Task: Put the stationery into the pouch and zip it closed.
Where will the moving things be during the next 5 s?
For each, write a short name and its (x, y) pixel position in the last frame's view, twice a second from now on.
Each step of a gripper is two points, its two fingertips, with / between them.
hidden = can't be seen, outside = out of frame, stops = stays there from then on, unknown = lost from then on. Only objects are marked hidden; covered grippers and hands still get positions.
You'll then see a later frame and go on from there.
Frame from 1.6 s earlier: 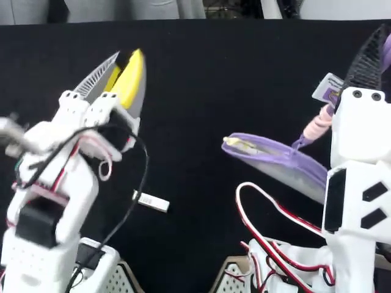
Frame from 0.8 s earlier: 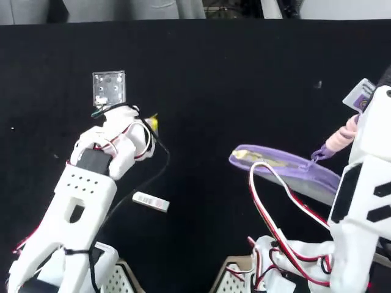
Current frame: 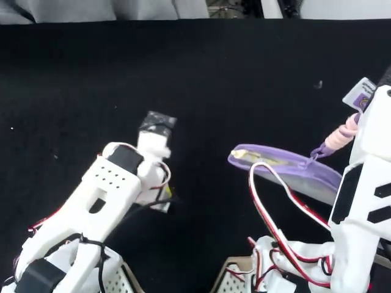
purple mesh zipper pouch: (292, 174) (292, 174) (292, 174) (289, 169) (287, 164) (243, 146) (172, 120) (203, 140) (197, 149) (185, 142) (170, 124)
white eraser: (151, 201) (151, 203) (150, 204) hidden hidden hidden (93, 132) (86, 132) (89, 134) stops
cream pen: (280, 171) (280, 171) (280, 171) (278, 168) (276, 165) (230, 146) (154, 116) (200, 140) (203, 157) (196, 154) (182, 139)
left gripper: (150, 194)/(169, 192) (149, 196)/(160, 202) (148, 198)/(150, 212) (145, 182)/(150, 190) (142, 166)/(150, 168) (121, 150)/(133, 148) (89, 132)/(104, 129) (82, 131)/(97, 128) (85, 133)/(100, 130) stops
right gripper: (390, 52)/(390, 52) (390, 52)/(390, 52) (390, 52)/(390, 52) (380, 37)/(385, 37) (370, 22)/(379, 22) (303, 10)/(314, 10) (200, 0)/(211, 0) (246, 15)/(257, 12) (239, 35)/(247, 33) (213, 30)/(221, 29) (175, 9)/(185, 8)

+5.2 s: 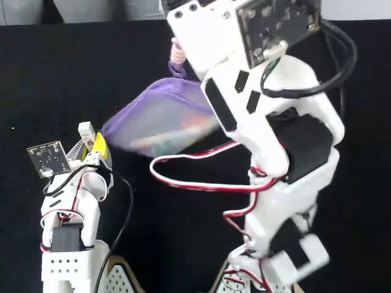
purple mesh zipper pouch: (164, 117) (165, 140) (165, 163) (166, 180) (165, 176) (166, 177) (170, 180) (178, 187) (175, 180) (172, 175) (174, 175)
white eraser: (88, 136) (84, 134) (79, 132) (72, 130) (59, 131) (76, 127) (106, 123) (136, 143) hidden hidden hidden
cream pen: (177, 133) (167, 145) (158, 157) (149, 165) (145, 164) (146, 165) (151, 166) (163, 173) (157, 171) (152, 168) (153, 168)
left gripper: (84, 137)/(99, 132) (80, 135)/(95, 130) (76, 133)/(91, 127) (68, 132)/(84, 125) (55, 135)/(75, 124) (73, 132)/(94, 121) (103, 128)/(123, 121) (130, 133)/(156, 133) (95, 126)/(124, 121) (76, 134)/(103, 125) (84, 138)/(106, 130)
right gripper: (160, 0)/(170, 0) (163, 21)/(172, 19) (166, 42)/(173, 38) (175, 56)/(182, 51) (197, 47)/(203, 43) (198, 47)/(204, 43) (209, 42)/(216, 38) (220, 36)/(227, 34) (225, 34)/(232, 32) (233, 31)/(240, 29) (236, 30)/(243, 27)

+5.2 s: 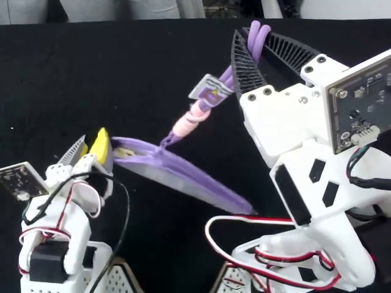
purple mesh zipper pouch: (175, 175) (178, 184) (181, 186) (183, 186) (184, 185) (188, 186) (194, 189) (200, 195) (206, 200) (208, 199) (218, 199)
white eraser: hidden hidden hidden hidden hidden hidden (173, 191) (181, 196) (191, 203) (193, 201) (205, 202)
cream pen: (153, 168) (159, 178) (160, 184) (161, 185) (162, 185) (166, 186) (173, 188) (178, 193) (181, 198) (183, 196) (190, 204)
left gripper: (86, 134)/(103, 128) (100, 128)/(105, 128) (98, 146)/(103, 148) (107, 187)/(121, 197) (109, 198)/(135, 215) (95, 189)/(123, 200) (102, 181)/(129, 194) (116, 187)/(141, 205) (137, 198)/(155, 217) (150, 202)/(158, 212) (157, 213)/(165, 232)
right gripper: (236, 30)/(243, 27) (236, 30)/(243, 27) (236, 30)/(243, 27) (243, 26)/(250, 24) (254, 19)/(261, 18) (254, 19)/(261, 18) (254, 19)/(261, 18) (254, 19)/(261, 18) (254, 19)/(262, 18) (255, 19)/(262, 18) (246, 17)/(253, 15)

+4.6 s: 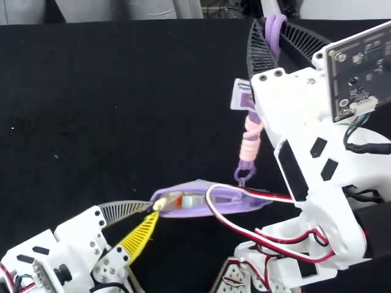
purple mesh zipper pouch: (209, 199) (221, 200) (232, 200) (237, 191) (232, 169) (206, 160) (160, 172) (194, 140) (194, 145) (192, 148) (203, 146)
white eraser: (194, 201) (208, 202) (222, 204) (225, 195) hidden hidden hidden (203, 135) (206, 140) (199, 139) (212, 143)
cream pen: (183, 195) (192, 206) (201, 217) (220, 217) (232, 198) hidden (140, 174) (203, 153) (202, 157) (199, 159) (212, 151)
left gripper: (153, 203)/(158, 211) (158, 216)/(167, 237) (163, 228)/(175, 263) (164, 240)/(176, 281) (160, 242)/(171, 283) (157, 238)/(169, 272) (148, 219)/(163, 244) (146, 215)/(161, 239) (139, 195)/(159, 214) (159, 151)/(180, 165) (169, 155)/(187, 167)
right gripper: (255, 19)/(262, 18) (243, 17)/(251, 15) (232, 14)/(239, 12) (207, 10)/(215, 8) (156, 4)/(163, 3) (95, 17)/(102, 14) (133, 2)/(141, 2) (207, 15)/(214, 12) (222, 18)/(229, 16) (214, 21)/(222, 19) (214, 22)/(221, 19)

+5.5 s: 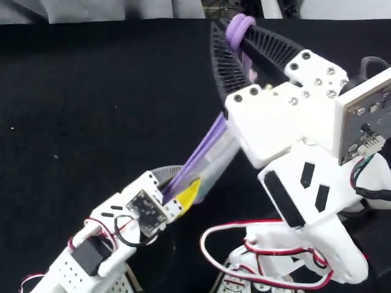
purple mesh zipper pouch: (214, 148) (220, 124) (188, 111) (185, 106) (183, 100) (176, 102) (169, 105) (161, 101) (153, 85) (156, 72) (141, 64)
white eraser: (220, 147) hidden (203, 101) (201, 98) (199, 95) (192, 94) (183, 94) (174, 87) (165, 73) (165, 66) (148, 61)
cream pen: (225, 143) (235, 122) (206, 104) (204, 98) (201, 93) (196, 91) (190, 89) (183, 82) (173, 67) (174, 61) (159, 56)
left gripper: (185, 167)/(200, 179) (183, 158)/(194, 162) (174, 151)/(186, 153) (171, 149)/(182, 150) (167, 146)/(178, 148) (166, 145)/(177, 146) (165, 144)/(178, 144) (160, 140)/(173, 139) (149, 130)/(161, 129) (145, 123)/(156, 121) (134, 120)/(144, 118)
right gripper: (213, 22)/(221, 20) (87, 104)/(101, 90) (15, 287)/(24, 272) (8, 249)/(13, 234) (1, 212)/(2, 197) (0, 216)/(0, 200) (0, 230)/(0, 214) (0, 233)/(0, 218) (0, 222)/(0, 207) (0, 198)/(0, 183) (0, 201)/(0, 186)

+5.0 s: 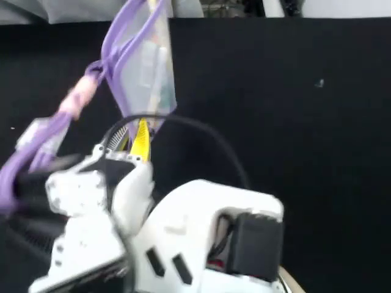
purple mesh zipper pouch: (141, 64) (152, 66) (154, 71) (157, 77) (176, 86) (242, 115) (229, 114) (225, 135) (225, 143) (214, 142) (214, 145)
white eraser: (148, 61) hidden hidden (157, 76) (158, 76) hidden hidden (227, 146) (229, 154) (219, 152) (220, 153)
cream pen: (159, 56) (168, 54) (168, 65) (169, 67) (189, 77) (266, 129) hidden (217, 150) (214, 156) (202, 153) (202, 156)
left gripper: (134, 120)/(144, 118) (132, 118)/(144, 117) (134, 116)/(145, 116) (136, 114)/(146, 116) (135, 114)/(149, 119) (125, 121)/(151, 125) (108, 118)/(135, 119) (110, 118)/(137, 120) (107, 121)/(137, 123) (98, 129)/(129, 130) (104, 137)/(136, 139)
right gripper: (0, 201)/(0, 186) (92, 68)/(101, 58) (166, 0)/(178, 0) (216, 0)/(227, 0) (259, 0)/(270, 0) (244, 0)/(255, 0) (195, 0)/(205, 0) (204, 0)/(214, 0) (229, 0)/(238, 0) (221, 0)/(231, 0) (222, 0)/(231, 0)

